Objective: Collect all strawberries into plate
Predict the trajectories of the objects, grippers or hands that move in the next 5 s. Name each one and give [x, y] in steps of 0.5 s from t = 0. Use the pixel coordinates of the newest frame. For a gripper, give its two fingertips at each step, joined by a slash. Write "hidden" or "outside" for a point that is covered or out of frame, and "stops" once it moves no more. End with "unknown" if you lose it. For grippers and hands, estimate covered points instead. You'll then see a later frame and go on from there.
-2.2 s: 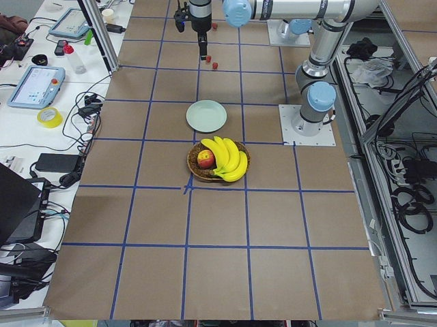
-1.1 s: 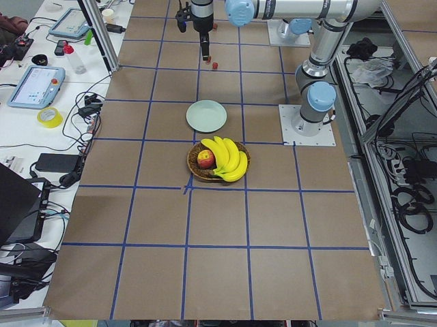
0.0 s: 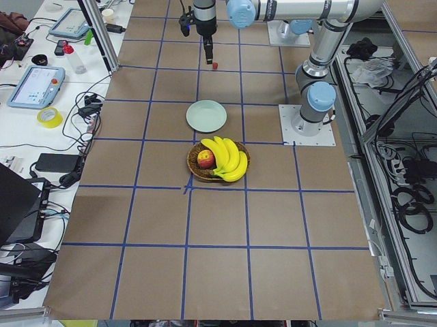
red strawberry: [215, 66] [215, 66] [215, 66] [215, 66] [215, 66] [215, 66] [215, 66] [214, 65] [214, 66] [215, 74] [217, 82]
robot's right gripper: outside [200, 19]/[201, 10] [203, 46]/[204, 36] [210, 62]/[214, 53] [210, 67]/[215, 57] [210, 69]/[216, 60] [211, 70]/[216, 62] [212, 69]/[215, 64] [207, 68]/[209, 65] [211, 81]/[213, 78] [215, 85]/[217, 83]

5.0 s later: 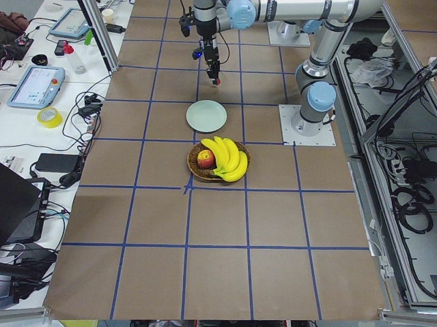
red strawberry: hidden hidden [208, 59] hidden hidden hidden hidden hidden hidden [213, 78] [213, 78]
robot's right gripper: [215, 85]/[217, 83] [212, 78]/[217, 70] [205, 62]/[208, 52] [206, 57]/[206, 46] [206, 61]/[207, 51] [208, 64]/[209, 56] [209, 63]/[209, 60] [211, 72]/[212, 69] [213, 80]/[214, 76] [207, 70]/[208, 60] [203, 45]/[204, 35]

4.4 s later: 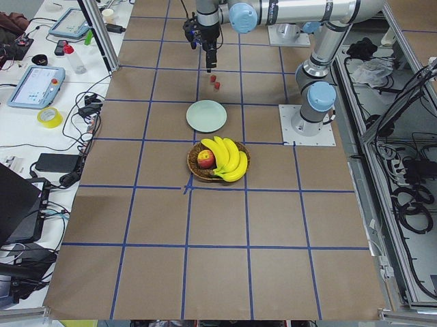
robot's right gripper: [209, 73]/[210, 64] [203, 49]/[204, 39] [205, 30]/[207, 21] [211, 26]/[212, 19] [215, 31]/[216, 24] [214, 31]/[215, 27] [214, 30]/[214, 28] [211, 46]/[212, 43] [222, 66]/[222, 63] [227, 75]/[227, 73] [221, 71]/[221, 64]

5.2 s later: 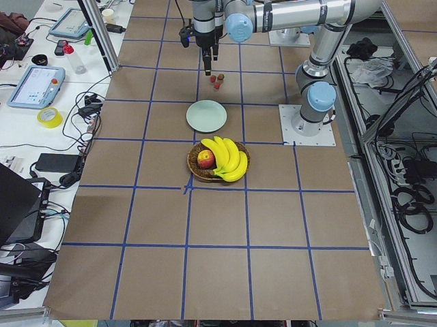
red strawberry: [213, 78] [213, 78] [213, 78] [213, 78] [213, 78] [211, 77] [207, 74] [204, 74] [205, 89] [206, 105] [209, 120]
robot's left gripper: [208, 76]/[206, 63] [201, 74]/[200, 59] [204, 75]/[202, 61] [209, 77]/[203, 65] [210, 81]/[204, 71] [214, 82]/[208, 73] [213, 81]/[210, 76] [204, 76]/[202, 72] [195, 90]/[194, 86] [206, 111]/[205, 106] [209, 116]/[207, 106]
robot's right gripper: [214, 60]/[215, 52] [206, 17]/[207, 8] outside outside outside outside outside stops

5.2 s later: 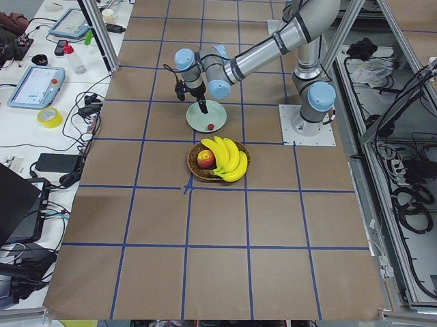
red strawberry: hidden hidden hidden hidden hidden hidden [200, 90] [206, 97] [212, 105] stops
red strawberry: [210, 127] [207, 126] [203, 126] stops
robot's left gripper: [206, 112]/[203, 99] [209, 89]/[199, 77] [219, 87]/[208, 78] [224, 89]/[213, 82] [221, 88]/[217, 85] [210, 84]/[206, 81] [203, 95]/[199, 91] [209, 110]/[206, 106] [210, 111]/[204, 101] [209, 92]/[202, 81] [214, 79]/[211, 67]

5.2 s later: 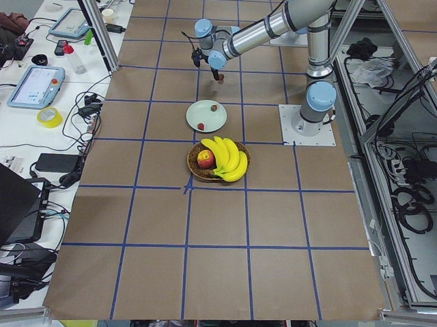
red strawberry: [221, 77] [221, 77] [220, 77] [210, 80] [201, 83] [202, 102] [206, 116] [210, 126] stops
robot's left gripper: [217, 81]/[214, 68] [223, 82]/[220, 70] [225, 80]/[224, 75] [219, 72]/[218, 69] [206, 83]/[205, 80] [208, 106]/[207, 103] [211, 111]/[208, 103] [203, 101]/[197, 88] [192, 84]/[187, 70] [196, 61]/[193, 46] [200, 47]/[202, 34]

